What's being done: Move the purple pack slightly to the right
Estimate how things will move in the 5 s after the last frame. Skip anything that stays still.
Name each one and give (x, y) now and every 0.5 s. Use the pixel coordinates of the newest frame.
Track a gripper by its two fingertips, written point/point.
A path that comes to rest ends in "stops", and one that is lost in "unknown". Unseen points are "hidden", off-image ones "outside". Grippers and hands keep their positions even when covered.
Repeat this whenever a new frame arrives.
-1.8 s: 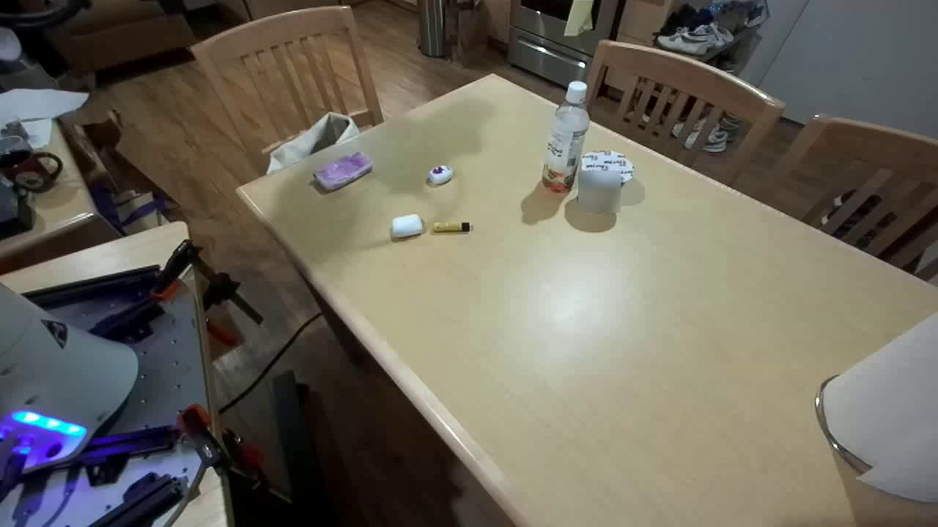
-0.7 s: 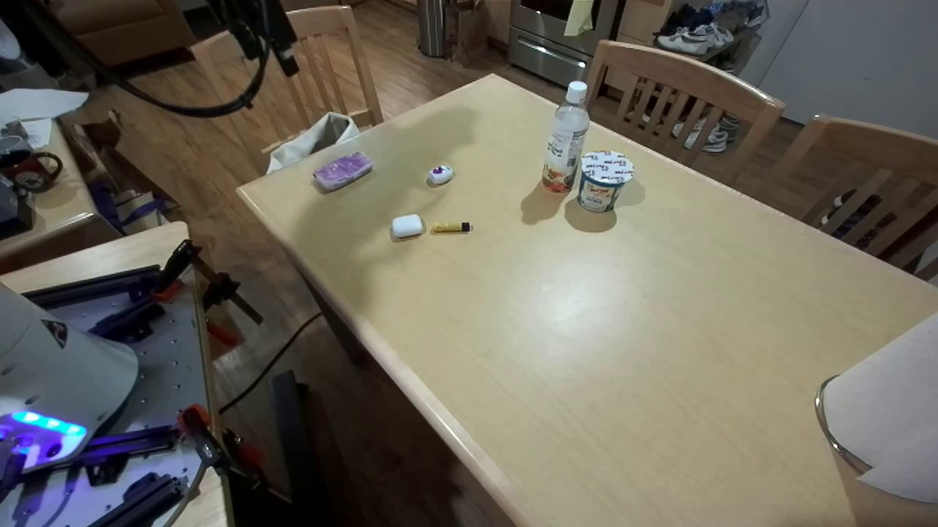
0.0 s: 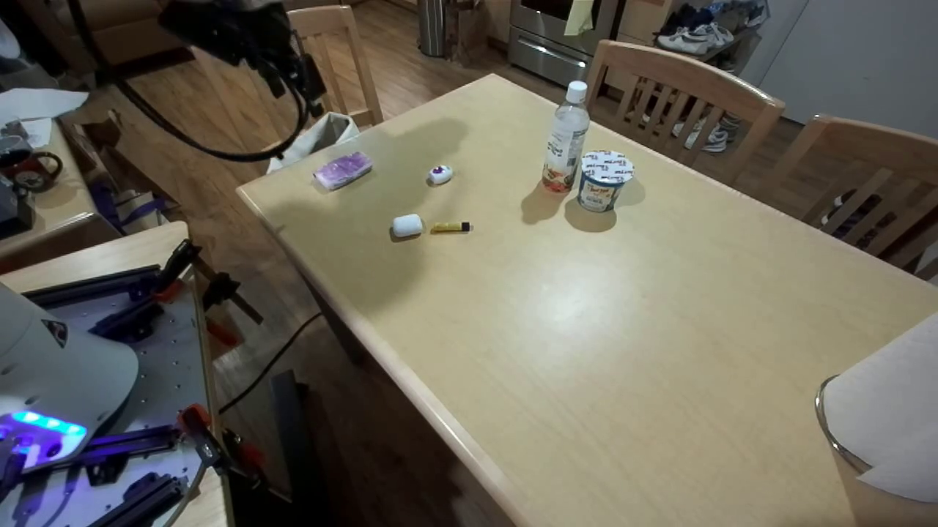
purple tissue pack: (343, 171) (343, 171) (343, 171) (343, 171) (343, 171) (340, 169) (337, 166) (325, 164) (301, 160) (289, 161) (290, 173)
gripper: (317, 114)/(283, 96) (329, 174)/(298, 152) (336, 181)/(305, 161) (340, 178)/(306, 164) (352, 173)/(322, 160) (349, 181)/(322, 165) (345, 178)/(327, 166) (331, 175)/(325, 172) (300, 169)/(293, 167) (293, 173)/(286, 172) (299, 189)/(291, 189)

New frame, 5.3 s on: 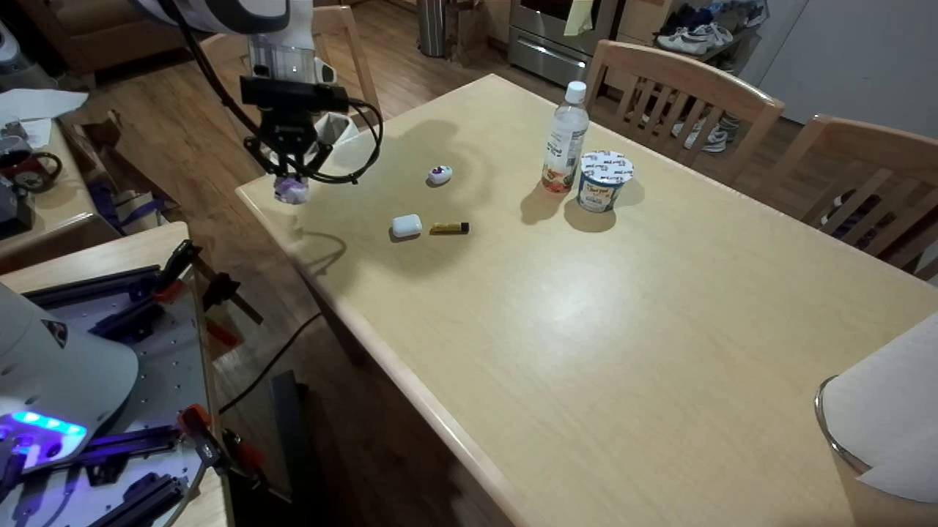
purple tissue pack: (292, 181) (301, 194) (305, 203) (305, 210) (314, 226) (324, 237) (337, 245) (350, 252) (361, 262) (368, 278) (366, 281)
gripper: (299, 197)/(291, 198) (315, 197)/(308, 198) (310, 220)/(302, 221) (316, 218)/(308, 220) (317, 231)/(310, 234) (332, 249)/(324, 252) (353, 250)/(346, 253) (357, 249)/(350, 253) (369, 269)/(362, 273) (375, 284)/(369, 287) (384, 277)/(359, 291)

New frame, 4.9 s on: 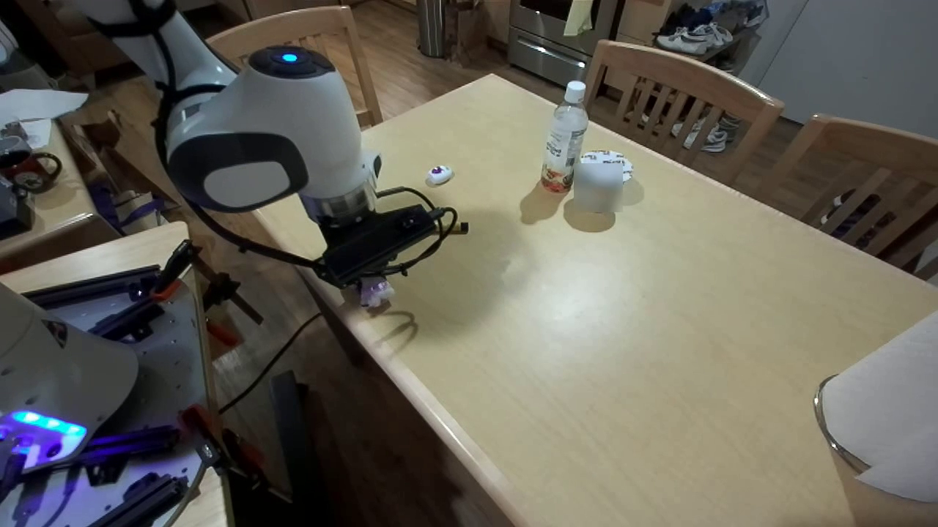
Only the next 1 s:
gripper: (381, 280)/(363, 291) (392, 263)/(351, 286) (391, 219)/(339, 240)

